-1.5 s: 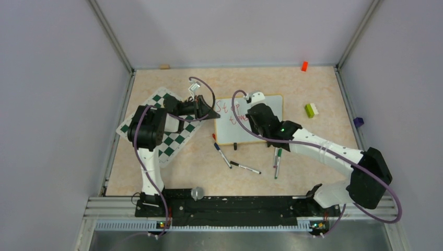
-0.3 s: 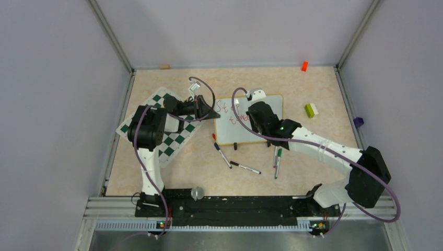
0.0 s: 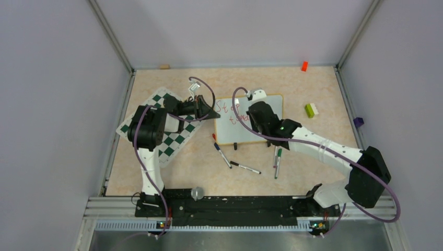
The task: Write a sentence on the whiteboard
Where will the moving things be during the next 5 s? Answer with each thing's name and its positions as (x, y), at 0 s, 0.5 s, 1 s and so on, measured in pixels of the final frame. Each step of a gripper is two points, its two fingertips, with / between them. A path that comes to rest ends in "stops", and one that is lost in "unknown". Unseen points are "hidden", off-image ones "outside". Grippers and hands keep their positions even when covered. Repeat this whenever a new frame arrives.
robot's right gripper: (255, 119)/(256, 119) (257, 123)/(258, 122) (257, 122)/(258, 122) (256, 120)/(258, 120) (258, 118)/(260, 117) (261, 118)/(262, 118) (260, 119)/(262, 118) (258, 121)/(260, 121) (260, 121)/(262, 121) (260, 115)/(261, 115) (260, 112)/(262, 112)

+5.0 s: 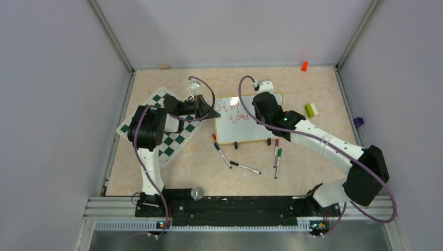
red marker: (256, 110) (259, 112) (262, 114) (263, 119) (260, 126) (246, 132) (243, 130) hidden hidden hidden hidden
robot's right gripper: (260, 112)/(262, 112) (261, 119)/(262, 119) (263, 120)/(264, 119) (264, 125)/(265, 125) (258, 127)/(259, 126) (249, 134)/(251, 134) (246, 132)/(247, 131) stops

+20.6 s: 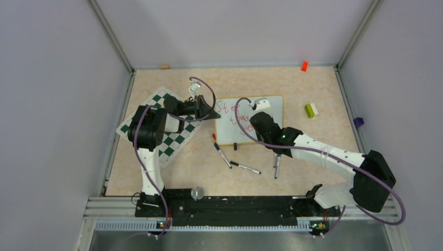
red marker: (253, 125) (255, 125) (255, 124) (254, 123) (255, 125) (256, 127) (259, 127) (269, 127) (272, 130) stops
robot's right gripper: (262, 128)/(263, 128) (263, 127)/(264, 126) (261, 124)/(263, 124) (261, 124)/(262, 123) (261, 128)/(263, 127) (261, 132)/(263, 132) (265, 130)/(266, 130) (269, 127)/(271, 126) (269, 132)/(271, 132) stops

